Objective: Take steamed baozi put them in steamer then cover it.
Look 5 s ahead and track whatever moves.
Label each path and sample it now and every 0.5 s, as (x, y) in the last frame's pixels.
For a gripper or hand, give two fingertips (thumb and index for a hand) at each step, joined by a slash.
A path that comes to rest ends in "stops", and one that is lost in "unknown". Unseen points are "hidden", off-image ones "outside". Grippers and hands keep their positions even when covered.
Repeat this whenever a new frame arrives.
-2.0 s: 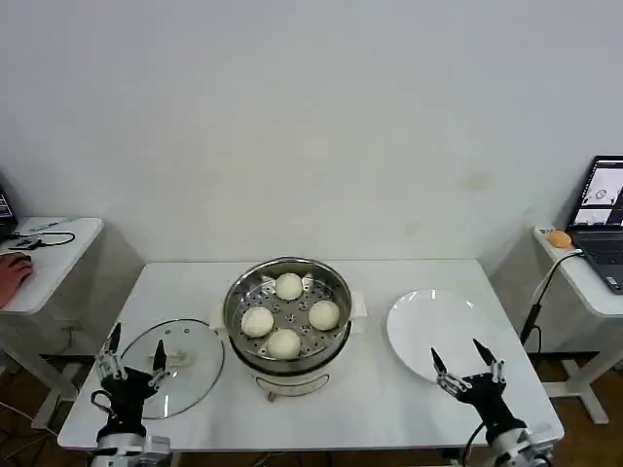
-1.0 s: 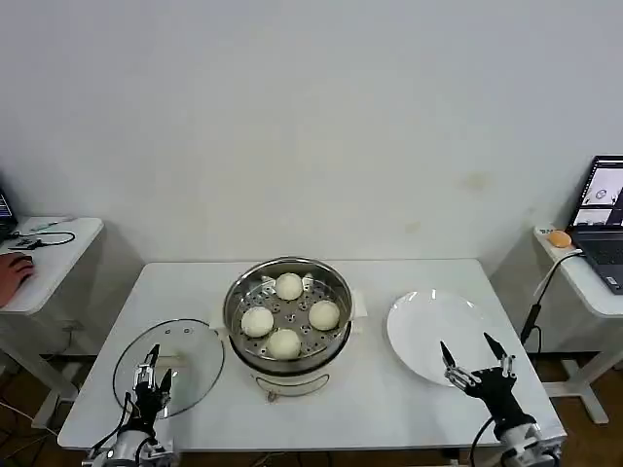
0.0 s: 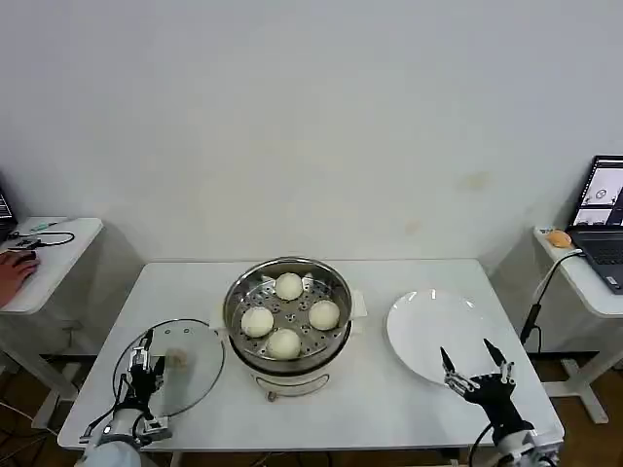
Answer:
glass lid with white handle: (168, 368) (168, 368) (168, 368) (168, 368) (168, 369) (149, 359) (122, 345) (111, 306) (158, 286) (218, 271) (240, 285)
human hand: (37, 267)/(38, 258) (36, 267)/(37, 258) (35, 267)/(36, 258) (35, 267)/(36, 258) (35, 267)/(36, 258) (35, 267)/(36, 257) (35, 267)/(36, 257) (33, 267)/(33, 258) (28, 268)/(28, 259) (23, 269)/(22, 260) (23, 269)/(22, 260)
robot's left gripper: (159, 331)/(170, 352) (160, 323)/(171, 344) (167, 332)/(167, 332) (168, 337)/(168, 337) (168, 341)/(168, 341) (148, 331)/(148, 331) (117, 317)/(117, 317) (104, 276)/(104, 276) (152, 236)/(152, 236) (216, 237)/(216, 237) (241, 250)/(241, 250)
robot's right gripper: (444, 341)/(481, 334) (444, 344)/(480, 337) (444, 345)/(481, 339) (443, 346)/(479, 340) (445, 343)/(481, 337) (442, 340)/(478, 335) (441, 339)/(478, 334) (444, 341)/(480, 336) (444, 340)/(481, 336) (442, 337)/(478, 333) (436, 332)/(471, 326)

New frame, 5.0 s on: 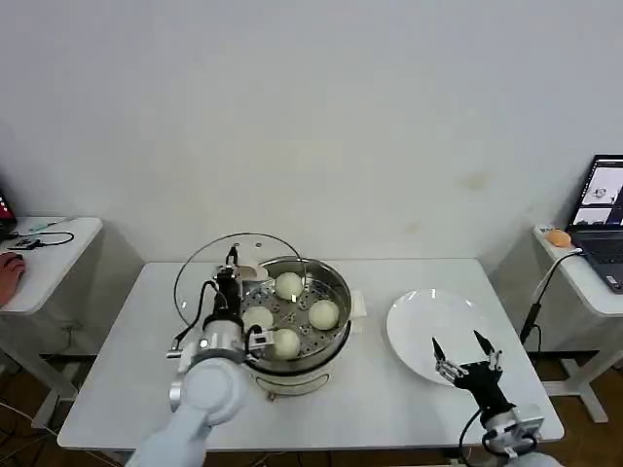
glass lid with white handle: (240, 285) (261, 297) (280, 301) (285, 302) (285, 305) stops
robot's left gripper: (241, 250)/(241, 250) (260, 262)/(260, 262) (279, 265)/(279, 265) (285, 265)/(285, 265) (284, 270)/(284, 270) (288, 271)/(288, 271) (287, 271)/(287, 271) (288, 272)/(288, 272) (284, 259)/(289, 284) (284, 260)/(290, 286) (281, 266)/(289, 292)

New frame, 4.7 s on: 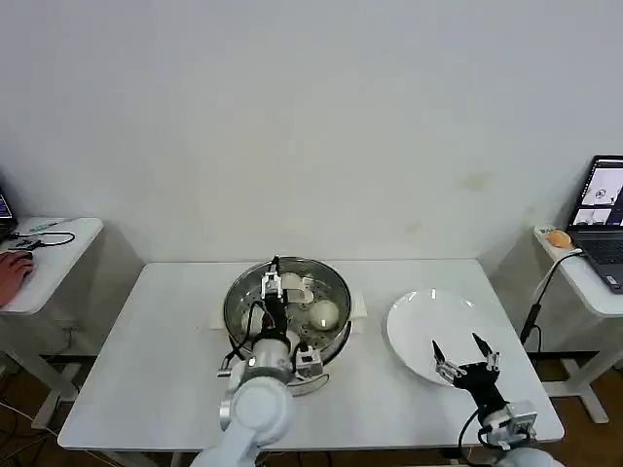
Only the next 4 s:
robot's left gripper: (286, 263)/(293, 289) (278, 268)/(287, 294) (263, 272)/(274, 297) (213, 261)/(237, 286) (168, 302)/(205, 316) (159, 351)/(196, 360) (155, 361)/(193, 368) (154, 364)/(193, 371) (154, 366)/(193, 372)
robot's right gripper: (436, 335)/(470, 329) (436, 335)/(470, 329) (436, 335)/(471, 330) (435, 334)/(470, 330) (432, 348)/(466, 344) (424, 358)/(458, 354) stops

